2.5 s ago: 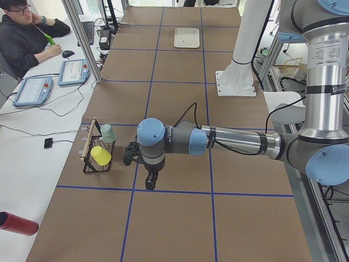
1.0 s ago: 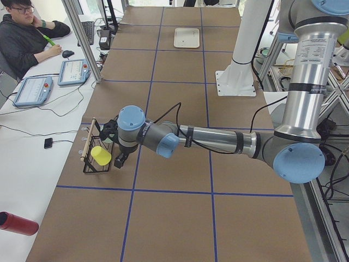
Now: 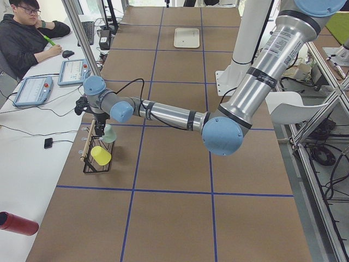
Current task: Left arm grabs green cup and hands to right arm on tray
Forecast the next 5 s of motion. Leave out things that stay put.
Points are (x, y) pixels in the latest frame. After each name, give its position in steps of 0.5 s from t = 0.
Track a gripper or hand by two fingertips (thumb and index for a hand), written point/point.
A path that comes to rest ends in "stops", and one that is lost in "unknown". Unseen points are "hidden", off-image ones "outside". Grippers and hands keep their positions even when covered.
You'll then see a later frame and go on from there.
pale green cup: (108, 133) (108, 133) (108, 133) (108, 133) (108, 133) (108, 133) (108, 133) (108, 133) (108, 133) (105, 127) (103, 120)
robot's left gripper: (102, 134)/(108, 119) (101, 129)/(107, 117) (102, 134)/(108, 122) (105, 135)/(110, 123) (105, 135)/(111, 124) (104, 138)/(110, 126) (102, 137)/(108, 126) (102, 136)/(108, 126) (102, 135)/(107, 127) (100, 133)/(104, 125) (97, 126)/(101, 117)

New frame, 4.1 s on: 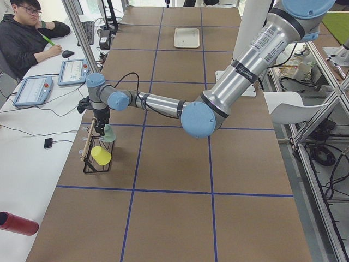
pale green cup: (107, 133) (105, 126) (102, 119) (101, 114) (100, 111) hidden hidden hidden hidden hidden hidden
robot's left gripper: (102, 135)/(107, 127) (100, 133)/(104, 124) (97, 124)/(100, 115) (94, 114)/(98, 104) (98, 111)/(101, 101) (103, 97)/(103, 87) (117, 80)/(115, 69) (135, 68)/(132, 57) (145, 60)/(142, 50) (153, 54)/(150, 43) (157, 52)/(153, 42)
robot's right gripper: (168, 8)/(166, 3) (168, 8)/(166, 3) (168, 8)/(166, 3) (167, 8)/(166, 4) (162, 8)/(161, 6) (152, 4)/(153, 3) (146, 10)/(149, 11) (147, 17)/(150, 22) (149, 20)/(152, 27) (154, 21)/(156, 30) (158, 24)/(160, 33)

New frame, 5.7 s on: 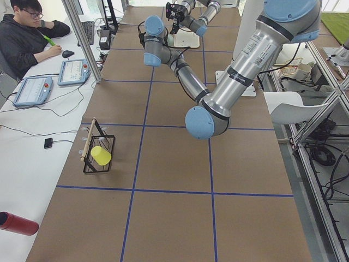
pale green cup: (168, 40) (171, 36) (175, 33) (178, 31) (180, 30) (182, 28) (184, 28) (185, 27) stops
robot's left gripper: (166, 47)/(161, 37) (169, 43)/(164, 32) (172, 40)/(167, 30) (178, 37)/(173, 27) (180, 36)/(175, 25) (180, 36)/(175, 25) (181, 35)/(176, 25) (184, 34)/(179, 24) stops
robot's right gripper: (170, 19)/(170, 33) (176, 18)/(175, 33) (178, 15)/(177, 31) (180, 14)/(179, 30) (181, 15)/(181, 31) (182, 14)/(181, 30) (181, 15)/(181, 29) (180, 16)/(180, 27) (181, 16)/(181, 25) (182, 16)/(182, 23) (183, 19)/(183, 22)

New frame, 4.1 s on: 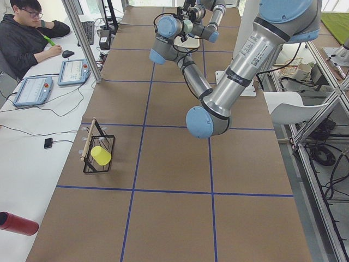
pale green cup: (187, 27) (187, 27) (187, 27) (188, 27) (187, 27) (187, 27) (187, 27) hidden hidden (154, 38) (158, 30)
robot's left gripper: (184, 35)/(179, 24) (184, 35)/(180, 24) (184, 35)/(180, 24) (184, 35)/(180, 24) (185, 36)/(179, 22) (185, 37)/(178, 21) (185, 37)/(178, 22) (183, 39)/(177, 23) (169, 51)/(166, 34) (148, 72)/(149, 54) (133, 101)/(137, 84)
robot's right gripper: (182, 16)/(181, 24) (182, 16)/(182, 23) (183, 19)/(183, 21) (183, 20)/(183, 21) (184, 21)/(184, 22) (184, 21)/(184, 22) (181, 22)/(181, 23) (167, 32)/(167, 32) (156, 41)/(156, 41) (153, 40)/(153, 40) (156, 25)/(156, 25)

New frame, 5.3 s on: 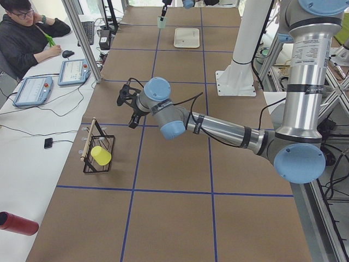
pale green cup: (161, 22) (168, 25) (175, 28) (181, 30) (182, 31) stops
robot's left gripper: (132, 128)/(139, 112) (146, 161)/(154, 145) (154, 173)/(161, 157) (155, 174)/(162, 158) (155, 175)/(162, 158) (154, 175)/(161, 158) (153, 173)/(160, 157) (153, 173)/(160, 157) (155, 177)/(162, 160) (158, 187)/(164, 169) (161, 190)/(165, 170)
robot's right gripper: (163, 21)/(163, 20) (175, 23)/(175, 22) (180, 28)/(179, 28) (182, 30)/(182, 30) (183, 31)/(183, 31) (183, 32)/(183, 31) (183, 33)/(181, 28) (177, 26)/(175, 20) (174, 10)/(171, 4) (176, 3)/outside (178, 4)/outside

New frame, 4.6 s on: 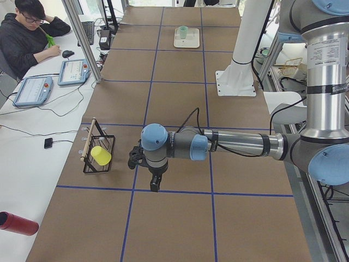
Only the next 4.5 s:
stick with green handle: (46, 35) (46, 35) (46, 35) (46, 35) (46, 35) (46, 34) (47, 33) (47, 32) (47, 30) (47, 25)
hand on the left: outside outside outside (34, 17)/(32, 14) (33, 17)/(31, 13) (32, 16)/(30, 13) (33, 15)/(30, 11) (33, 13)/(30, 10) (36, 10)/(33, 7) (42, 4)/(39, 1)

